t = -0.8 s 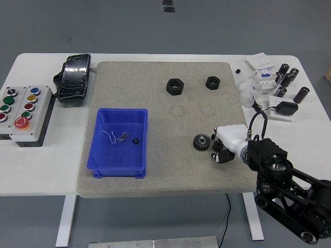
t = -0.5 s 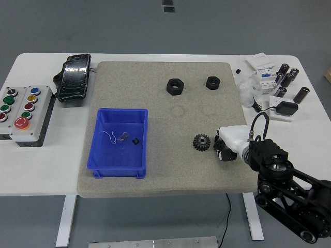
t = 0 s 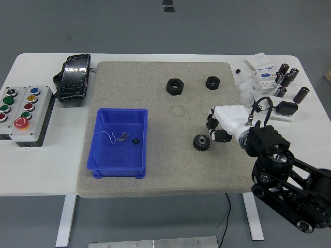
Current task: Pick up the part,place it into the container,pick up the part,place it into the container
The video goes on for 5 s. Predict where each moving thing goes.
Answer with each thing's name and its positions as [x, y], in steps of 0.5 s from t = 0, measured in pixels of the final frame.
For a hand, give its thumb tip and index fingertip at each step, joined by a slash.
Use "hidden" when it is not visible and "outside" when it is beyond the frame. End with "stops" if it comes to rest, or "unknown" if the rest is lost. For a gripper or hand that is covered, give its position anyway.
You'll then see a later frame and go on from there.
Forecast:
small black gear: [212, 123] [160, 124] [132, 132] [138, 143] [138, 143] [138, 143] [138, 143] [138, 143] [138, 143] hidden [134, 137]
large black gear: [202, 142] [202, 142] [202, 142] [202, 142] [202, 142] [202, 142] [202, 142] [195, 131] [127, 134] [126, 144] [128, 150]
tiny black cube: [136, 141] hidden hidden [104, 152] stops
white and black robot hand: [210, 131]/[208, 118] [160, 134]/[156, 119] [132, 141]/[126, 122] [147, 138]/[142, 114] [174, 134]/[177, 107] [189, 164]/[194, 131] [194, 151]/[199, 133] [190, 141]/[192, 122] [125, 148]/[119, 125] [128, 154]/[120, 134] [133, 142]/[127, 120]

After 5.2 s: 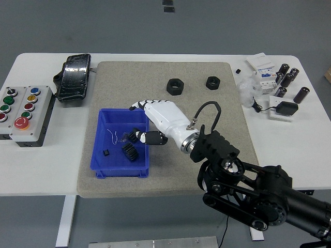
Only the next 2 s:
white and black robot hand: [136, 133]/[130, 109] [191, 89]/[195, 74] [250, 100]/[250, 78] [276, 92]/[273, 74] [275, 92]/[272, 74]

